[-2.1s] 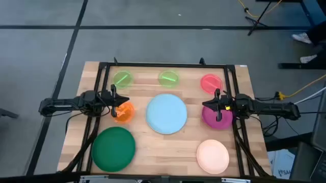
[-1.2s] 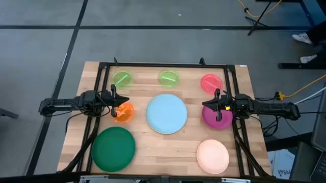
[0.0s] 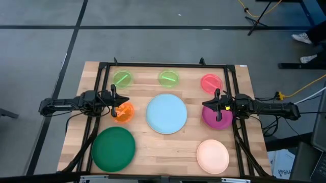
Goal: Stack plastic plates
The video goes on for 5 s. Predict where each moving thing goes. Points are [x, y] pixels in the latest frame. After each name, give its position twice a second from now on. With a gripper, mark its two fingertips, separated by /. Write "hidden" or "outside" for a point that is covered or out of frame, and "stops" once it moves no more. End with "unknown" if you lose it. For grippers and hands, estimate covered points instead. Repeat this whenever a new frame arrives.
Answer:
robot's left gripper: [129, 99]/[129, 99] [129, 99]/[129, 99] [129, 99]/[129, 99] [128, 96]/[128, 96] [127, 91]/[127, 91] stops
robot's right gripper: [202, 104]/[202, 104] [202, 104]/[202, 104] [202, 103]/[202, 102] [203, 99]/[203, 98] [200, 96]/[200, 96] [188, 98]/[189, 98] [170, 104]/[170, 103] [153, 110]/[153, 110] [140, 122]/[140, 120] [133, 131]/[135, 125] [130, 134]/[132, 130]

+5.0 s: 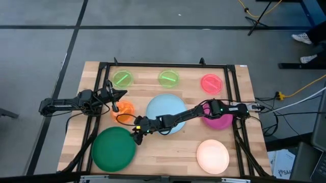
dark green plate: [114, 149] [114, 149] [114, 149] [115, 149] [117, 147] [117, 147] [117, 147] [118, 147] [129, 153] [129, 153] [133, 148]
robot's right gripper: [130, 134]/[132, 130] [130, 135]/[132, 131] [132, 135]/[135, 130] [132, 134]/[134, 129] [132, 132]/[135, 126] [132, 134]/[135, 129] [132, 134]/[135, 129] [133, 133]/[135, 130] [135, 130]/[135, 130] [135, 129]/[135, 129] [138, 125]/[138, 125]

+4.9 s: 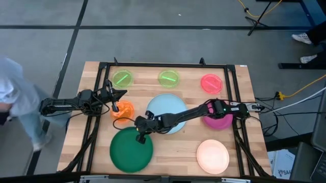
dark green plate: [131, 149] [140, 141] [150, 129] [161, 115] [169, 110] stops
robot's right gripper: [137, 126]/[137, 126] [147, 119]/[147, 119] [158, 110]/[158, 110] [172, 98]/[172, 98] [181, 94]/[181, 94] [182, 96]/[182, 96] [180, 98]/[184, 94] [186, 105]/[189, 100] [193, 118]/[198, 114] [201, 120]/[206, 116] [202, 119]/[206, 117]

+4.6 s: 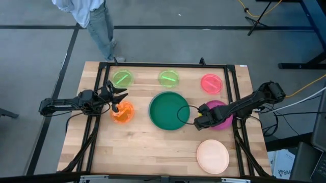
magenta plate: [217, 115] [215, 112] [213, 108] [206, 105] [191, 103] [176, 104] [171, 106] [170, 106] [171, 108] stops
robot's left gripper: [127, 90]/[128, 93] [127, 90]/[128, 93] [127, 89]/[128, 93] [127, 89]/[128, 93] [127, 89]/[128, 93] [127, 89]/[128, 93] [127, 89]/[128, 93] [127, 89]/[128, 93] [127, 89]/[128, 93] [128, 93]/[128, 97] [130, 98]/[130, 102]
robot's right gripper: [201, 120]/[206, 117] [203, 119]/[205, 117] [205, 117]/[206, 117] [200, 116]/[200, 116] [191, 115]/[191, 115] [177, 118]/[177, 118] [172, 122]/[172, 122] [172, 121]/[172, 121] [172, 123]/[172, 118] [174, 124]/[174, 118] [184, 136]/[184, 130]

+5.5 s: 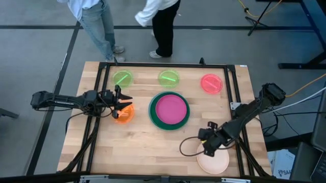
pale peach plate: [213, 157] [213, 157] [208, 156] [204, 156] [199, 155] [189, 138] [178, 121] [170, 108] [170, 111] stops
robot's right gripper: [203, 144]/[204, 138] [208, 143]/[209, 138] [208, 143]/[208, 139] [207, 141]/[207, 141] [201, 139]/[201, 139] [190, 131]/[190, 131] [181, 111]/[181, 111] [178, 97]/[178, 97] [178, 99]/[179, 98] [188, 93]/[191, 88] [198, 87]/[202, 83]

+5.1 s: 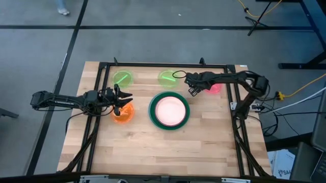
small translucent pink plate: [211, 84] [213, 83] [208, 78] [198, 80] [185, 83] [172, 97] [168, 108] stops
robot's left gripper: [133, 95]/[133, 99] [133, 95]/[133, 99] [133, 95]/[133, 98] [133, 95]/[133, 98] [133, 95]/[133, 98] [133, 95]/[133, 99] [133, 95]/[133, 99] [133, 96]/[133, 100] [136, 99]/[137, 102] [137, 107]/[137, 111] [131, 119]/[131, 123]
robot's right gripper: [199, 87]/[203, 83] [202, 86]/[205, 83] [200, 84]/[200, 84] [195, 86]/[195, 86] [185, 91]/[185, 91] [175, 106]/[175, 106] [173, 119]/[173, 119] [171, 121]/[171, 117] [175, 122]/[175, 116] [176, 118]/[176, 112] [176, 118]/[176, 112]

